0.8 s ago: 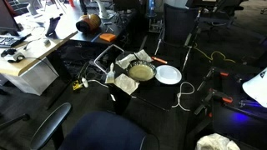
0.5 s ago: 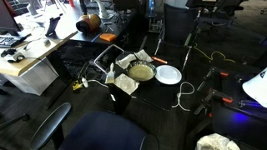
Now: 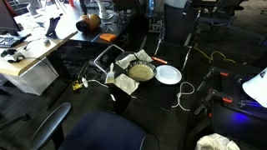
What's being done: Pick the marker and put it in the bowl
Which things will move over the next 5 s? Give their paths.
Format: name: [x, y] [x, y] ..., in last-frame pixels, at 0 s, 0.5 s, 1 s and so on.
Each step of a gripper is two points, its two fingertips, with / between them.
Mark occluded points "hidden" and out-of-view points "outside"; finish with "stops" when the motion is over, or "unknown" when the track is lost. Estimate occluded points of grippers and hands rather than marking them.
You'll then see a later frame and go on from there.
orange marker: [159, 60] [159, 60] [159, 60] [159, 60] [159, 60] [159, 60] [159, 60] [159, 57] [157, 52] [156, 47] [153, 52]
gripper: [189, 11]/[183, 17] [177, 27]/[173, 34] [171, 40]/[167, 46] [166, 48]/[162, 54] [163, 52]/[159, 58] [162, 55]/[158, 60] [161, 56]/[157, 61] [159, 59]/[158, 61] [157, 57]/[156, 58] [155, 46]/[154, 47] [150, 49]/[150, 50]

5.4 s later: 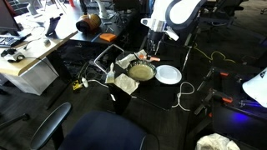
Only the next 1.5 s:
orange marker: [150, 58] [148, 64] [144, 68] [141, 73]
gripper: [147, 57]/[148, 59] [146, 65]/[147, 66] [142, 67]/[143, 68] [139, 65]/[141, 69]

